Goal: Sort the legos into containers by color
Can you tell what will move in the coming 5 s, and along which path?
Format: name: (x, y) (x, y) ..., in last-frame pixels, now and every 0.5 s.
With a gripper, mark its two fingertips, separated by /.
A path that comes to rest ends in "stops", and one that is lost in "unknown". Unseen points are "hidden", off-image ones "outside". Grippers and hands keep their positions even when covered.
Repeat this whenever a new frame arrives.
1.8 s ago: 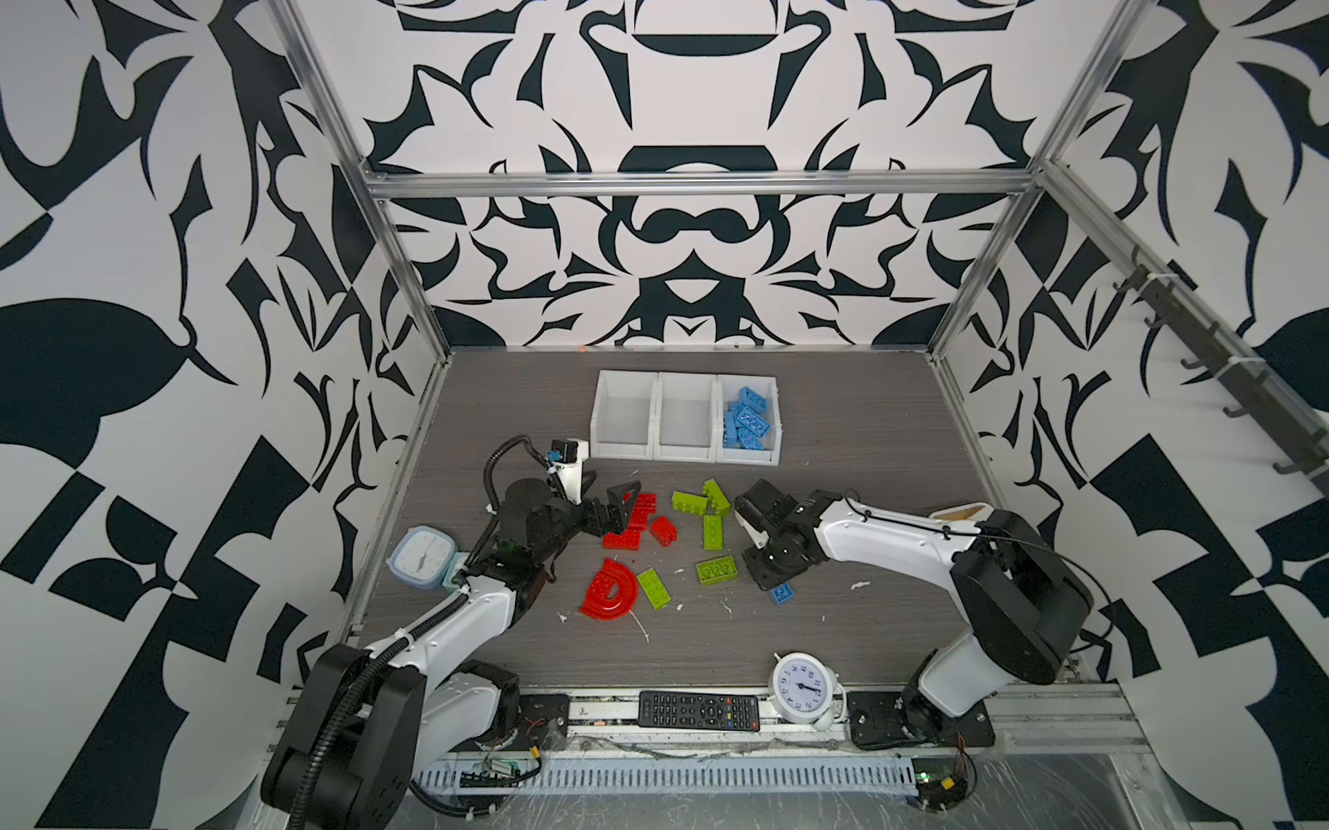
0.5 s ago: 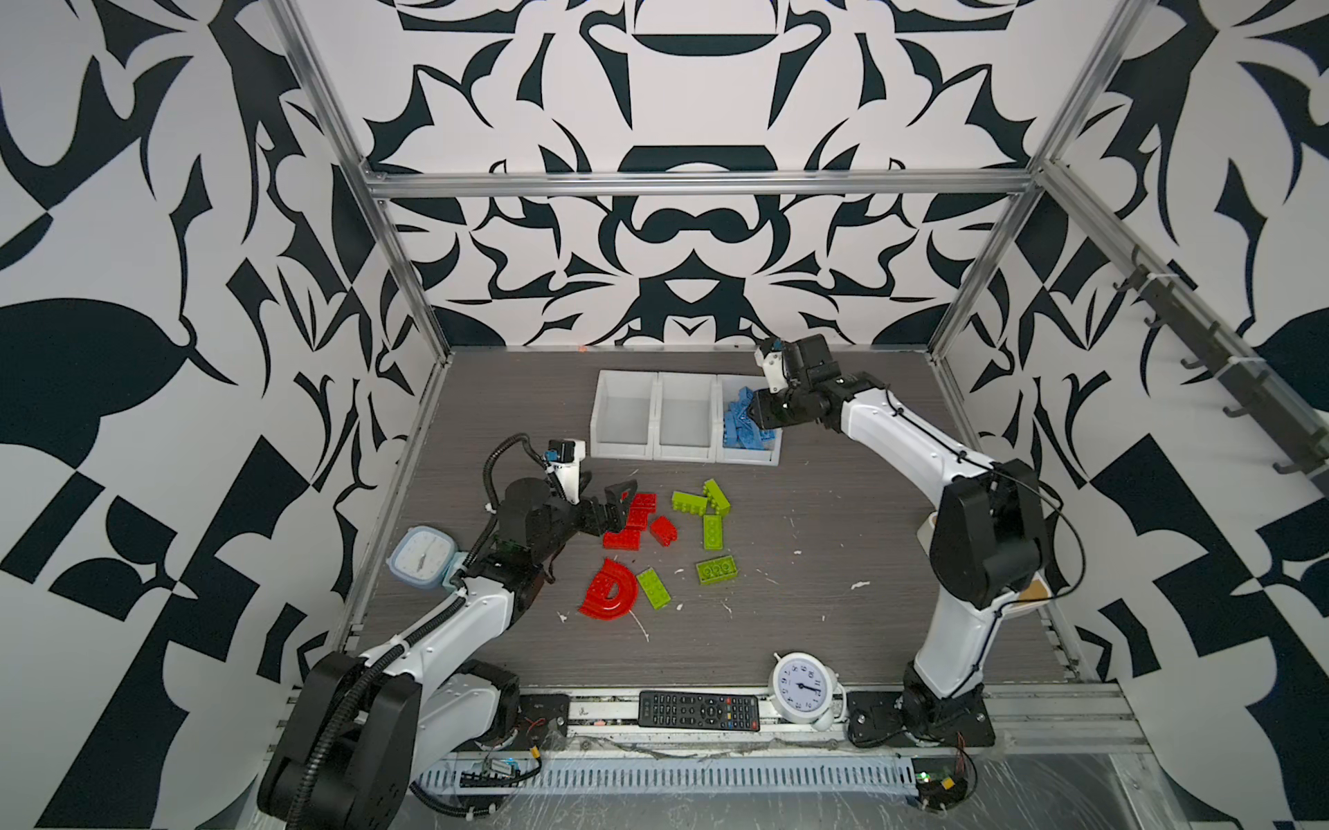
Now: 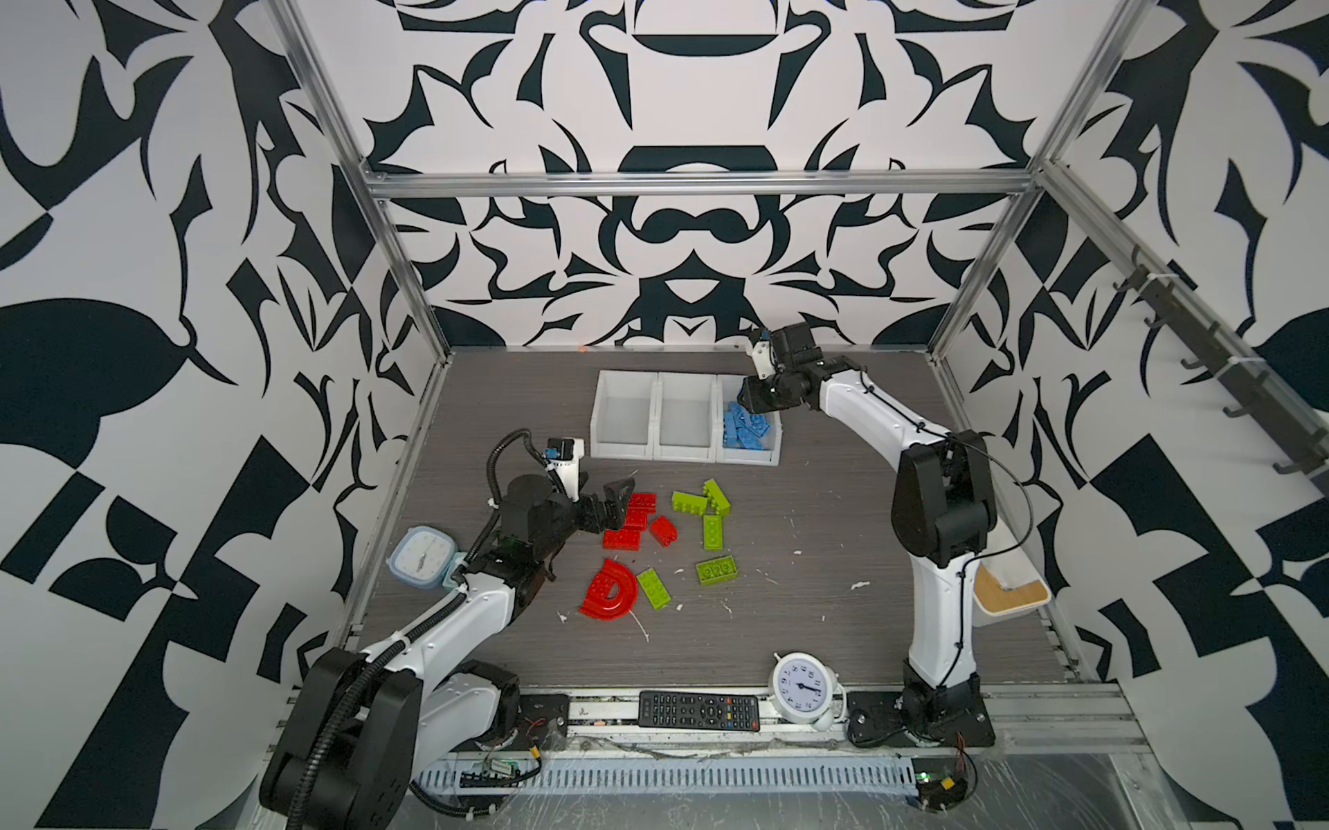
robot's left gripper: (588, 474)/(632, 482) (581, 465)/(628, 466) (579, 543)/(633, 540) (557, 575)/(612, 570) (573, 582)/(618, 579) (578, 584)/(616, 583) (578, 588)/(611, 587) (587, 581)/(616, 580) stops
robot's right gripper: (740, 399)/(754, 397) (743, 403)/(772, 397) (791, 458)/(823, 449) (784, 477)/(809, 470) (782, 479)/(808, 471) stops

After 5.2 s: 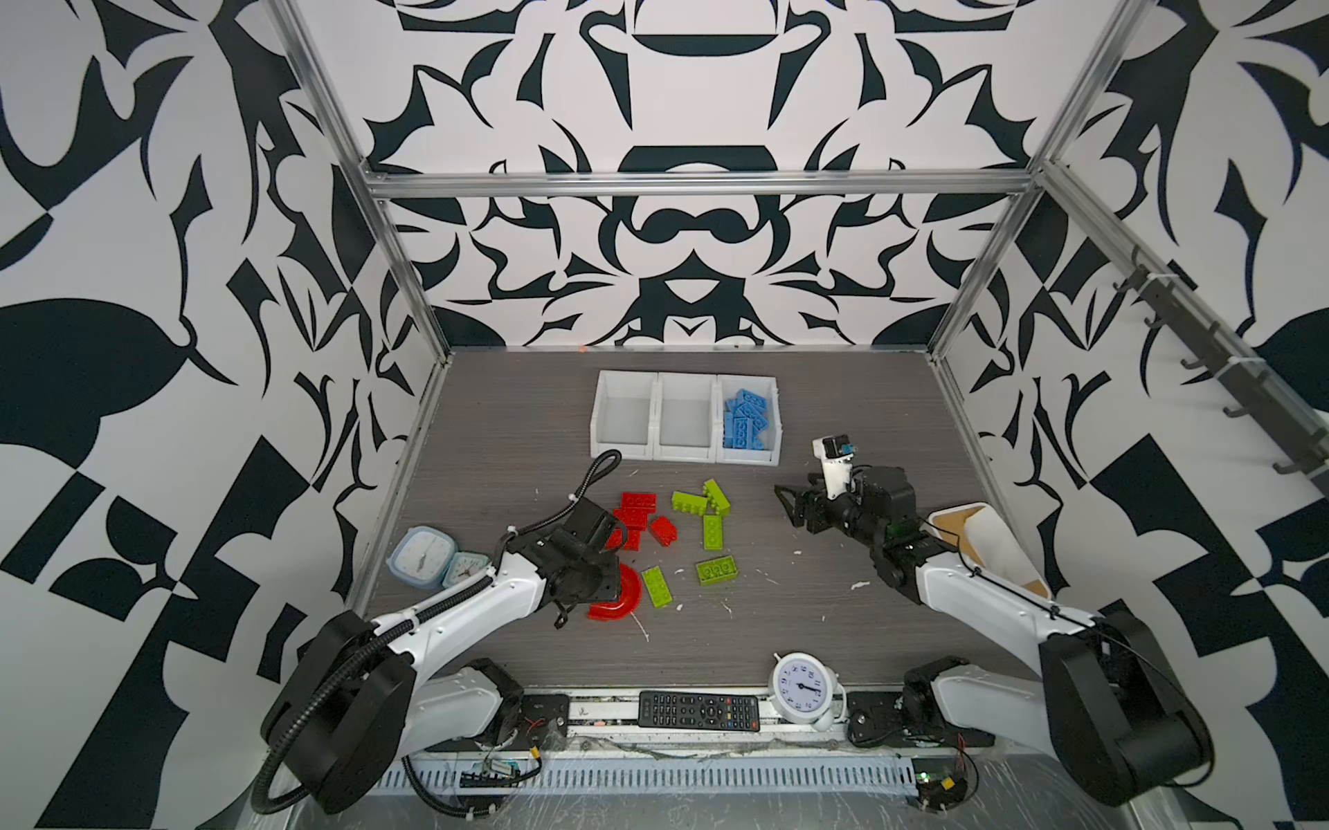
red arch lego piece: (613, 589) (613, 589) (614, 582) (617, 565) (620, 515) (623, 442) (623, 423) stops
robot's left gripper: (593, 586)/(619, 585) (592, 593)/(616, 592) (594, 592)/(618, 592) (596, 585)/(615, 584) (597, 507)/(616, 508) (610, 431)/(626, 433) (615, 409)/(632, 411) (610, 400)/(637, 404) (602, 464)/(641, 469) (600, 526)/(643, 533) (599, 532)/(644, 537)

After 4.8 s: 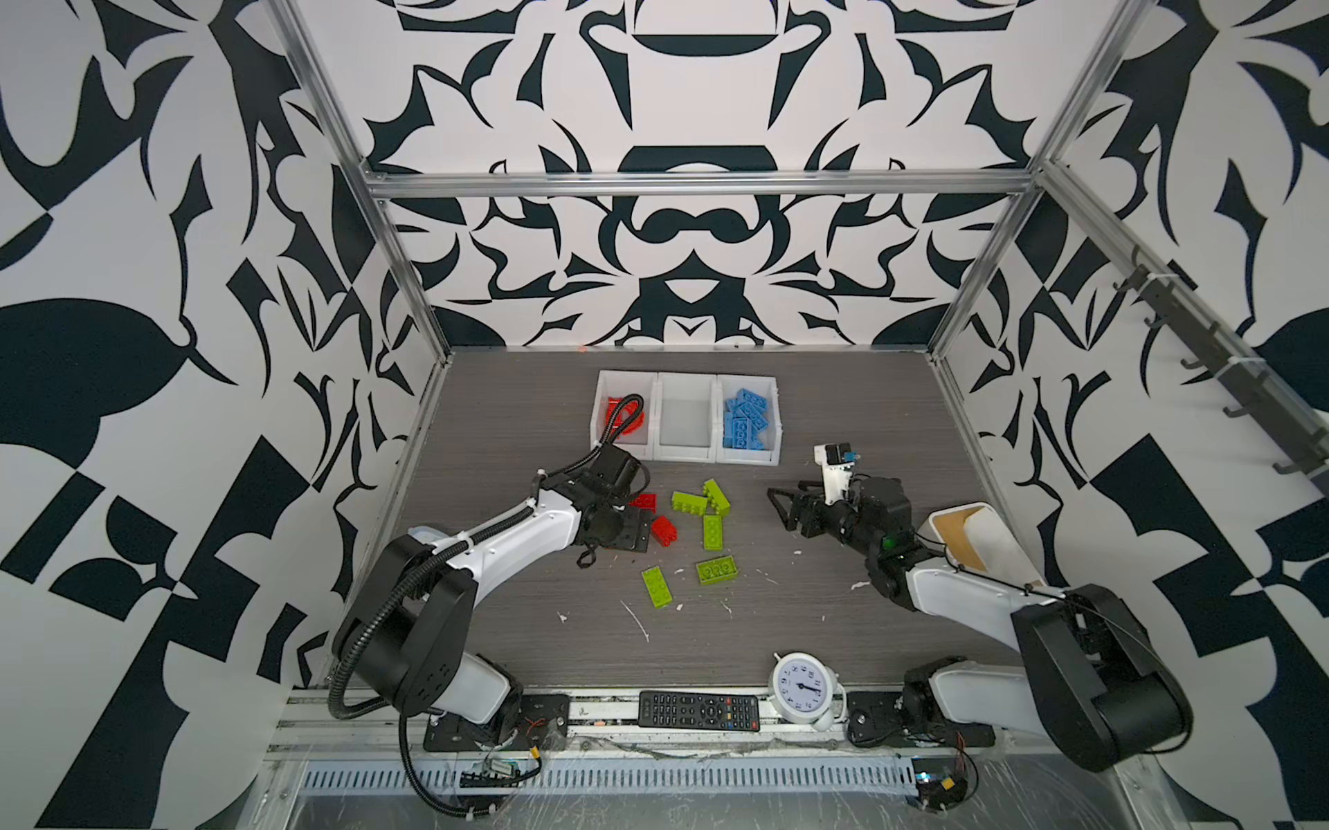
robot's left gripper: (599, 530)/(644, 536) (597, 539)/(641, 544) (599, 540)/(636, 545) (600, 541)/(634, 545) (595, 538)/(631, 543) (603, 468)/(638, 475) (604, 404)/(635, 410) (607, 397)/(638, 404) (602, 402)/(638, 409) (601, 472)/(644, 482) (628, 529)/(671, 532)

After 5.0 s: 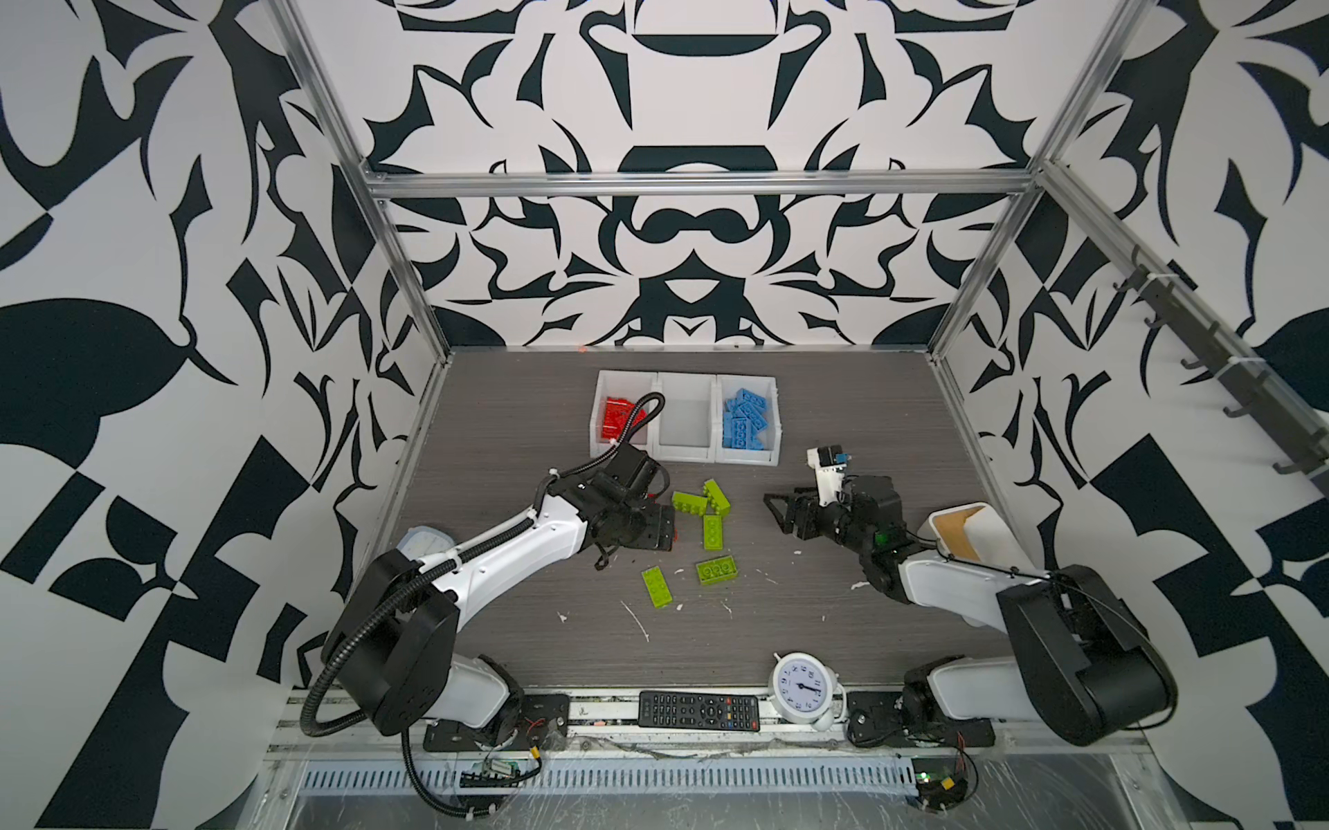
robot's left gripper: (629, 530)/(673, 534) (643, 543)/(685, 546) (659, 532)/(696, 536) (664, 529)/(689, 533) (663, 531)/(681, 535) (660, 508)/(677, 512) (623, 408)/(641, 411) (622, 402)/(637, 406) (619, 399)/(645, 405) (600, 409)/(637, 418) (610, 475)/(655, 488)

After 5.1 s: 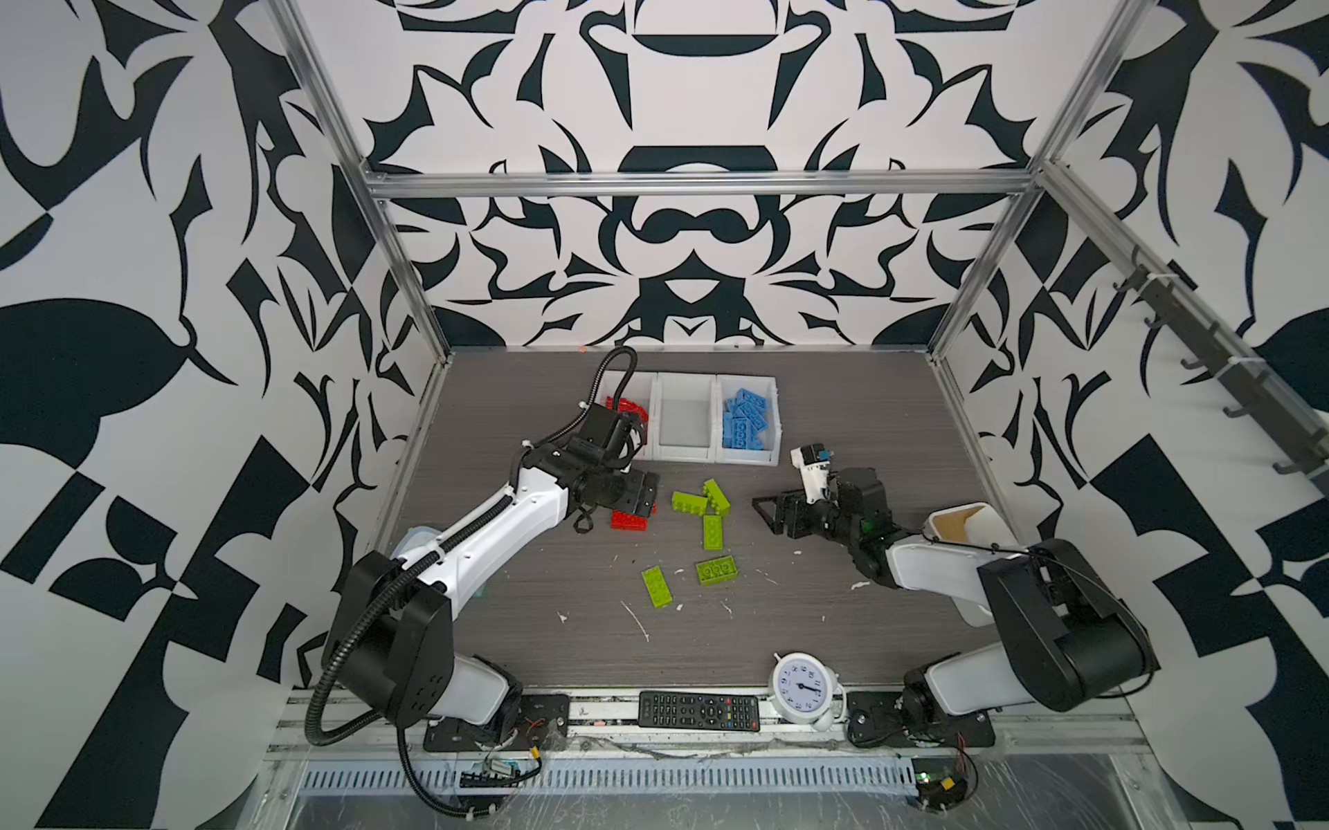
red rectangular lego brick: (629, 519) hidden hidden hidden hidden hidden hidden hidden (623, 419) (623, 419) hidden
robot's left gripper: (609, 484)/(653, 496) (604, 511)/(653, 522) (608, 522)/(653, 532) (613, 523)/(651, 530) (616, 520)/(649, 526) (605, 479)/(640, 485) (608, 416)/(640, 424) (609, 401)/(639, 408) (614, 404)/(644, 411) (608, 402)/(650, 411) (610, 425)/(659, 436)

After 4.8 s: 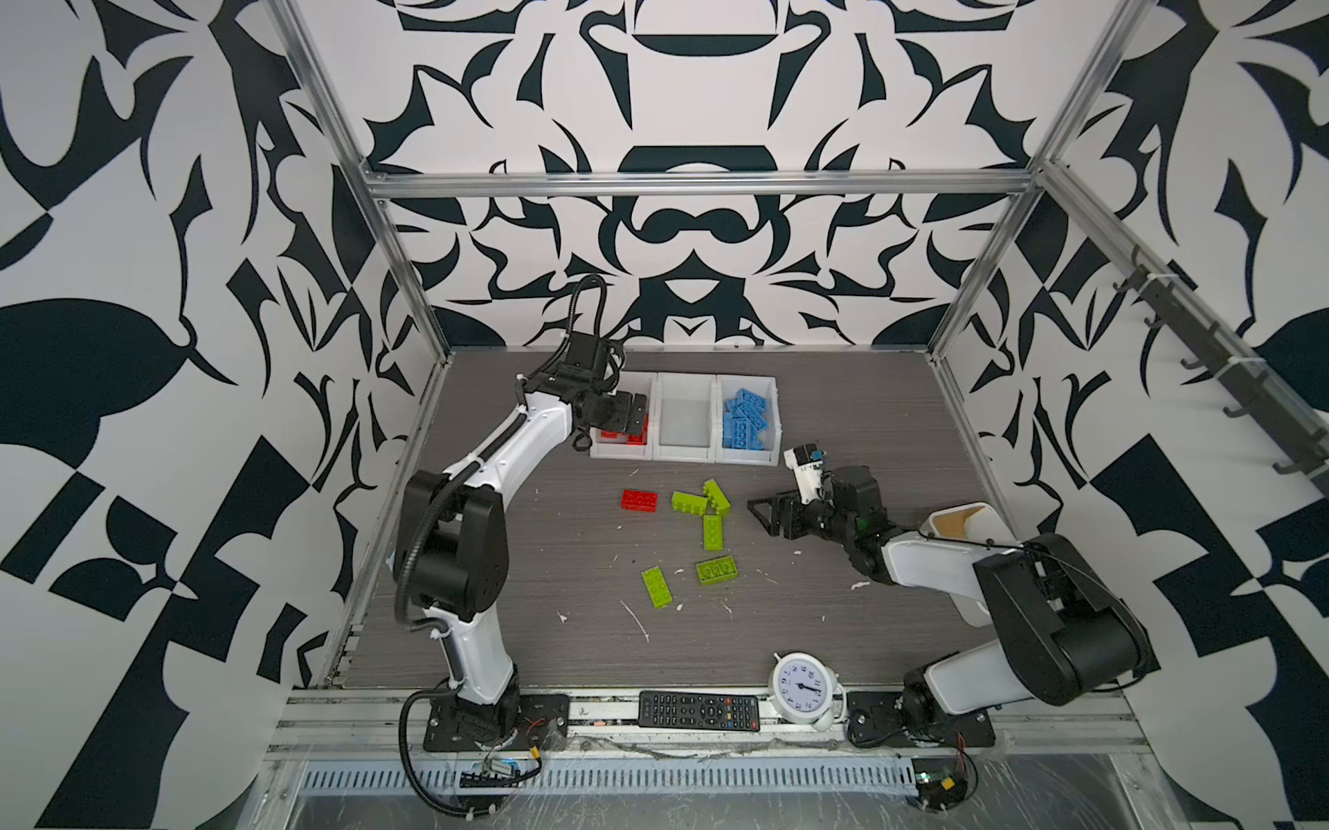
red rectangular lego brick: (638, 500) (638, 500) hidden hidden hidden hidden hidden (625, 409) (627, 407) stops
robot's left gripper: (599, 409)/(645, 418) (623, 467)/(671, 480) (618, 486)/(665, 498) (619, 495)/(661, 506) (624, 498)/(656, 507) (615, 476)/(649, 485) (604, 411)/(638, 419) (604, 399)/(635, 407) (607, 390)/(640, 399) (602, 404)/(642, 413) (623, 497)/(667, 505)

